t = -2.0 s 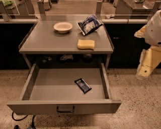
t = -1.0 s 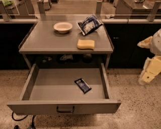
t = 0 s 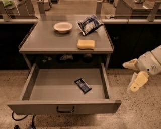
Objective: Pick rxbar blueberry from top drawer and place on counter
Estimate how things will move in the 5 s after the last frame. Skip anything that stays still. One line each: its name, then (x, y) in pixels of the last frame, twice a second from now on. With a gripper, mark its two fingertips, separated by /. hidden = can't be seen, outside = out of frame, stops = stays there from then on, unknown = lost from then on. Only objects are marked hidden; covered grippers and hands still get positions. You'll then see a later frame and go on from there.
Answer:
robot gripper: (129, 92)/(123, 65) (128, 93)/(121, 66) (116, 94)/(114, 68) (104, 97)/(109, 70) (101, 96)/(110, 70) (99, 95)/(107, 71) (95, 96)/(98, 75) (93, 96)/(97, 75) (87, 95)/(94, 76) (81, 96)/(89, 77) (77, 96)/(88, 77)

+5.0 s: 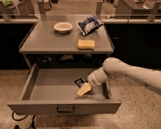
blue rxbar snack bar: (83, 86) (83, 85) (83, 85) (83, 85) (83, 85) (84, 84) (84, 84) (80, 88) (70, 99) stops
robot gripper: (77, 96)/(88, 77) (76, 95)/(87, 77) (74, 96)/(85, 78) (75, 95)/(86, 79) (77, 91)/(85, 80) (80, 88)/(84, 82) (81, 86)/(84, 82) (79, 84)/(82, 81) (78, 78)/(80, 76) (78, 72)/(78, 70) (77, 70)/(78, 68)

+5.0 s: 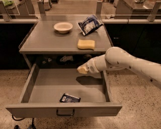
blue rxbar snack bar: (70, 99) (70, 99) (70, 99) (70, 99) (70, 99) (70, 101) (70, 102) (70, 102) (70, 103) stops
grey drawer with black handle: (65, 89) (65, 89) (65, 89) (65, 89) (65, 89) (65, 90) (65, 91) stops
robot gripper: (77, 70)/(78, 68) (76, 73)/(81, 66) (72, 79)/(87, 61) (71, 83)/(87, 63) (71, 94)/(88, 71) (70, 103)/(88, 79) (70, 105)/(88, 80) (70, 105)/(88, 80) (71, 106)/(88, 81) stops

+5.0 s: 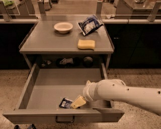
blue rxbar snack bar: (69, 104) (69, 104) (69, 104) (69, 106) (69, 108) (69, 109) stops
grey drawer with black handle: (65, 93) (65, 93) (65, 93) (64, 94) (64, 96) stops
robot gripper: (71, 107)/(88, 81) (71, 107)/(88, 80) (71, 107)/(89, 80) (68, 110)/(85, 84) (66, 113)/(83, 87) (66, 112)/(81, 89) (68, 107)/(76, 94) (70, 104)/(74, 98) (71, 103)/(73, 100) stops

